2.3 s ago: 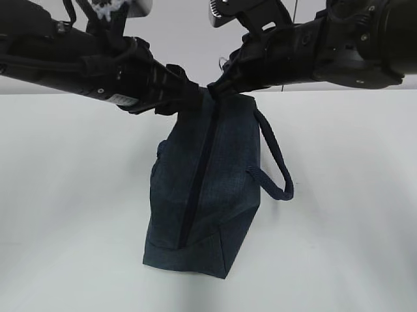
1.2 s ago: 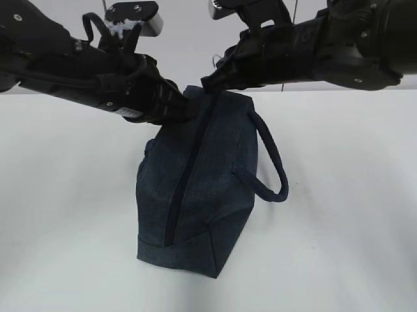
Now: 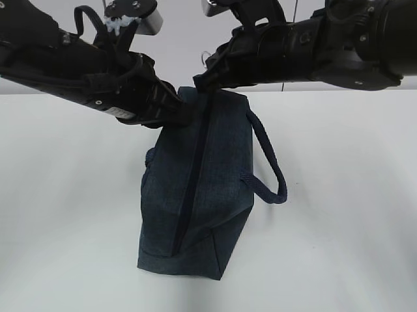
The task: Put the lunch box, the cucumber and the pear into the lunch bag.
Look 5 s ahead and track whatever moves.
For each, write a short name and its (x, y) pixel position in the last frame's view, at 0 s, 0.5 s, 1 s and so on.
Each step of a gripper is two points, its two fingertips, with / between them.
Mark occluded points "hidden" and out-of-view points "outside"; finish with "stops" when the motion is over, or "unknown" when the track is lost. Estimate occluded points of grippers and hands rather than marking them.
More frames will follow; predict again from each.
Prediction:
robot's left gripper: (190, 119)/(190, 119) (190, 119)/(190, 119) (190, 115)/(190, 115) (190, 117)/(190, 117) (190, 122)/(190, 122) (189, 126)/(190, 126) (184, 137)/(184, 137) (186, 134)/(186, 134) (188, 134)/(188, 134) (185, 125)/(185, 125) (185, 128)/(185, 128)
robot's right gripper: (219, 63)/(219, 63) (229, 63)/(229, 63) (242, 63)/(242, 63) (226, 59)/(226, 59) (192, 86)/(192, 86) (192, 99)/(192, 99) (218, 96)/(218, 96) (241, 79)/(241, 79) (240, 70)/(240, 70) (251, 69)/(251, 69) (263, 76)/(263, 76)

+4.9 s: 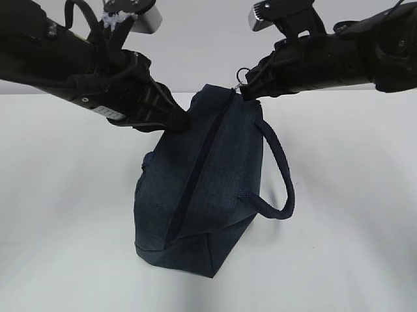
dark blue lunch bag: (201, 183) (204, 173) (204, 172) (204, 172) (204, 173) (204, 174) (204, 178) (204, 182) (206, 181) (204, 176) (197, 175)
robot's left gripper: (185, 128)/(185, 128) (179, 106)/(179, 106) (182, 80)/(191, 82) (208, 88)/(224, 91) (219, 100)/(221, 100) (219, 112)/(219, 112) (216, 106)/(216, 106) (213, 113)/(213, 113) (207, 101)/(207, 101) (200, 95)/(201, 95) (197, 97)/(212, 104)
robot's right gripper: (259, 76)/(259, 76) (270, 77)/(270, 77) (262, 82)/(262, 82) (262, 82)/(262, 82) (263, 81)/(263, 81) (266, 80)/(266, 80) (271, 79)/(271, 79) (267, 96)/(267, 96) (278, 104)/(278, 104) (265, 107)/(265, 107) (247, 97)/(247, 97)

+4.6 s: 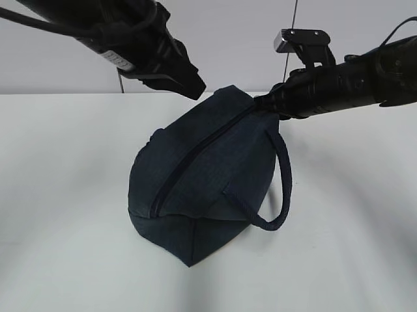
dark blue lunch bag: (203, 175) (195, 175) (195, 178) (189, 183) (192, 181) (192, 181) (192, 181) (183, 180) (180, 179) (174, 175) (170, 171)
robot's left gripper: (198, 92)/(200, 93) (197, 93)/(212, 100) (207, 109)/(208, 109) (203, 117)/(203, 117) (194, 102)/(194, 102) (185, 91)/(192, 95) (185, 108)/(202, 117) (186, 124)/(188, 124) (183, 121)/(183, 121) (177, 109)/(177, 109) (188, 100)/(188, 100)
robot's right gripper: (262, 107)/(262, 107) (245, 96)/(245, 96) (245, 92)/(245, 92) (259, 92)/(259, 92) (257, 106)/(257, 106) (255, 106)/(255, 106) (254, 105)/(254, 105) (254, 105)/(254, 105) (257, 103)/(257, 103) (257, 107)/(257, 107) (255, 117)/(255, 117)

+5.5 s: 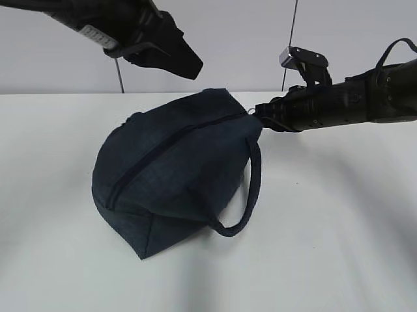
dark blue lunch bag: (175, 170) (171, 166) (168, 163) stops
robot's left gripper: (196, 72)/(196, 72) (184, 74)/(184, 74) (173, 48)/(184, 52) (132, 62)/(147, 67) (102, 80)/(117, 83) (101, 88)/(116, 90) (101, 87)/(117, 90) (101, 87)/(117, 89) (101, 88)/(117, 90) (101, 90)/(116, 93) (97, 91)/(113, 95)
robot's right gripper: (261, 118)/(261, 118) (255, 116)/(256, 116) (247, 112)/(264, 114) (265, 82)/(285, 77) (264, 66)/(285, 65) (326, 39)/(350, 34) outside (332, 73)/(358, 69) (283, 70)/(303, 71) (280, 40)/(302, 41) (323, 62)/(346, 49)

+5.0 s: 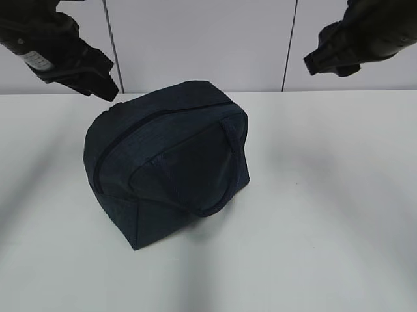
robot's left gripper: (98, 91)/(114, 94) (76, 70)/(98, 75) (27, 38)/(57, 43) outside outside stops
robot's right gripper: (320, 66)/(343, 54) (380, 35)/(416, 16) outside outside stops

